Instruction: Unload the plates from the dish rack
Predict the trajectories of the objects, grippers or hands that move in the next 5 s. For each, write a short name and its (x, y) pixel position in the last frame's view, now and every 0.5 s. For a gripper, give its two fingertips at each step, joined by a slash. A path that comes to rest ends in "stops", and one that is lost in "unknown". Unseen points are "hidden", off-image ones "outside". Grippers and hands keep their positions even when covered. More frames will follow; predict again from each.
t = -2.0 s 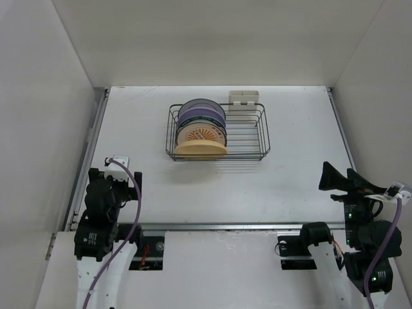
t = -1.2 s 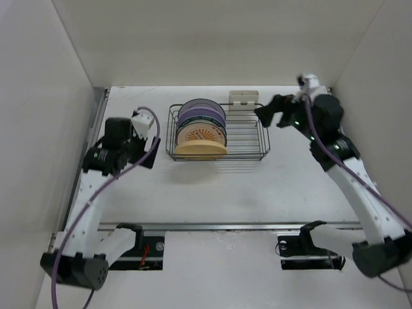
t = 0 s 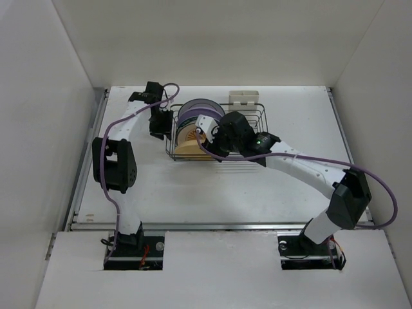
plain yellow plate: (201, 149) (198, 140) (198, 131) (210, 200) (200, 198) (197, 196) stops
orange sunburst plate: (201, 137) (201, 140) (201, 140) (202, 140) (206, 137) (205, 133) (205, 133) (205, 133) (206, 133) (204, 129) (213, 115)
robot's left gripper: (165, 139)/(171, 139) (170, 141)/(171, 141) (170, 141)/(172, 141) (172, 140)/(173, 140) (175, 139)/(177, 138) (174, 133)/(176, 133) (164, 126)/(177, 124) (150, 104)/(167, 105) (154, 111)/(171, 113) (157, 114)/(173, 116) (157, 114)/(174, 116)
robot's right gripper: (207, 153)/(212, 140) (212, 128)/(212, 128) (221, 119)/(222, 118) (230, 192)/(230, 192) (220, 197)/(221, 197) (210, 191)/(223, 192) (209, 148)/(230, 142) (214, 120)/(224, 112) (218, 117)/(219, 115) (222, 119)/(222, 119) (232, 103)/(232, 103)

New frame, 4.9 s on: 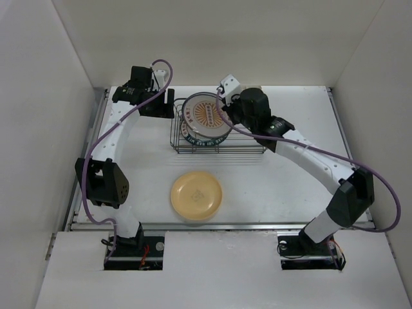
orange sunburst plate: (207, 115) (240, 119) (259, 172) (257, 182) (257, 187) (256, 189) (259, 190) (259, 190) (256, 192) hidden hidden
white plate with green lettered rim: (205, 127) (205, 127) (205, 127) (206, 127) (207, 126) (206, 112) (219, 116) (245, 170) (252, 185) (257, 194) (257, 194)
robot's left gripper: (157, 114)/(173, 116) (166, 116)/(179, 120) (183, 115)/(193, 124) (187, 117)/(192, 121) (188, 118)/(191, 120) (187, 111)/(189, 113) (198, 114)/(200, 115) (231, 161)/(233, 162) (235, 170)/(240, 175) (235, 176)/(243, 187) (200, 109)/(214, 124)
robot's right gripper: (229, 105)/(229, 105) (263, 119)/(263, 119) (286, 176)/(286, 176) (281, 190)/(281, 190) (276, 190)/(282, 198) (275, 188)/(281, 197) (279, 177)/(286, 185) (310, 156)/(316, 166) (314, 161)/(320, 171) (314, 163)/(320, 172) (290, 148)/(301, 156)

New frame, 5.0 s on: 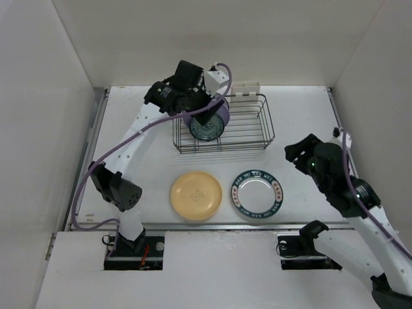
small teal patterned plate: (207, 126) (207, 126) (207, 126) (207, 125) (207, 108) (174, 109) (153, 150) (151, 168) (151, 173) stops
purple plate: (206, 115) (206, 115) (206, 115) (206, 115) (206, 115) (206, 115) (206, 115) (206, 115) (205, 113) (202, 96) (194, 125)
robot's left gripper: (197, 104)/(211, 119) (193, 117)/(202, 128) (193, 117)/(201, 127) (193, 119)/(194, 120) (188, 105)/(190, 107) (164, 111)/(166, 112) (131, 161)/(133, 161) (136, 175)/(137, 175) (127, 173)/(135, 170) (122, 163)/(131, 160) (125, 154)/(135, 151)
robot's right gripper: (287, 146)/(299, 154) (257, 128)/(271, 133) (256, 130)/(270, 135) (255, 134)/(268, 138) (259, 135)/(272, 139) (258, 136)/(271, 139) (231, 110)/(248, 111) (219, 108)/(233, 101) (219, 106)/(223, 103) (226, 98)/(226, 98) (218, 101)/(218, 101)

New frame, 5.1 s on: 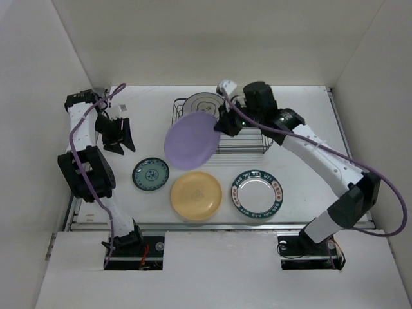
purple plate: (192, 140) (196, 183) (194, 194) stops
white plate with thin dark rim and emblem: (205, 111) (205, 111) (205, 111) (205, 111) (204, 110) (202, 108) (220, 101) (245, 107) (250, 176) (255, 188) (258, 191)
small amber patterned plate: hidden hidden hidden hidden hidden hidden hidden (204, 113) (203, 112) (196, 106) (195, 103)
wire dish rack with cutlery holder: (221, 125) (221, 125) (221, 125) (221, 125) (219, 126) (214, 127) (212, 129) (213, 129) (215, 127) (215, 117) (211, 115)
robot's left gripper: (125, 153)/(135, 150) (128, 158)/(138, 154) (127, 158)/(137, 155) (130, 144)/(142, 143) (141, 131)/(153, 131) (140, 139)/(153, 138) (147, 123)/(161, 123) (162, 122)/(169, 124) (169, 129)/(171, 129) (171, 131)/(173, 130) (165, 125)/(167, 125)
robot's right gripper: (215, 127)/(215, 127) (216, 174)/(217, 174) (211, 181)/(217, 177) (206, 140)/(221, 128) (208, 101)/(224, 89) (216, 97)/(216, 97) (225, 82)/(225, 81) (271, 104)/(271, 104) (271, 180)/(271, 180) (276, 190)/(276, 190) (276, 194)/(279, 196)

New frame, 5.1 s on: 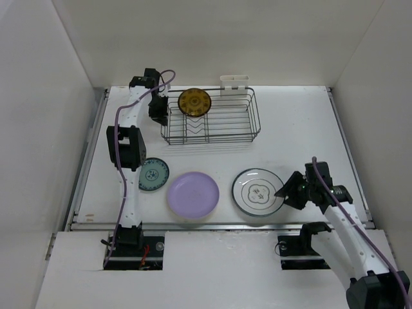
small amber patterned plate: (194, 102) (201, 105) (205, 109) (203, 111) (203, 106) (203, 93) (214, 72) (206, 98) (193, 135) (185, 140) (165, 144)
wire dish rack with cutlery holder: (210, 115) (215, 119) (218, 124) (218, 126) (218, 126) (218, 126) (219, 121) stops
robot's left gripper: (165, 125)/(167, 125) (167, 124)/(171, 125) (172, 125)/(175, 126) (172, 132)/(174, 132) (173, 139)/(175, 139) (172, 139)/(174, 139) (170, 138)/(181, 134) (155, 110)/(175, 110) (170, 130)/(183, 136) (173, 141)/(175, 142) (144, 138)/(146, 138)
robot's right gripper: (275, 194)/(284, 202) (275, 176)/(289, 187) (233, 105)/(250, 104) (211, 107)/(223, 100) (206, 105)/(210, 102) (209, 95)/(209, 95) (233, 61)/(233, 60) (226, 100)/(227, 100) (202, 131)/(202, 131) (198, 135)/(199, 135) (191, 136)/(199, 128)

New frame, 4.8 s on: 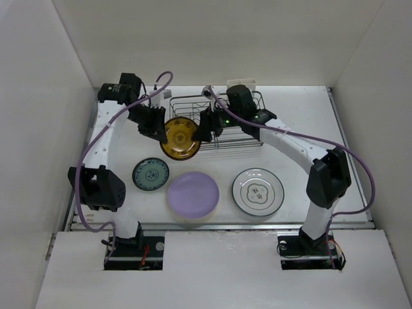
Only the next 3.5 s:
small amber patterned plate: (180, 138) (145, 150) (147, 169) (151, 173) stops
robot's left gripper: (165, 141)/(167, 141) (125, 152)/(127, 152) (132, 172)/(137, 171) (130, 174)/(143, 173) (98, 149)/(124, 145) (52, 136)/(82, 122) (57, 139)/(86, 126) unknown
robot's right gripper: (191, 138)/(198, 131) (196, 132)/(205, 124) (203, 131)/(214, 122) (211, 123)/(226, 115) (282, 92)/(307, 101) (333, 101)/(355, 122) (332, 103)/(354, 124) unknown

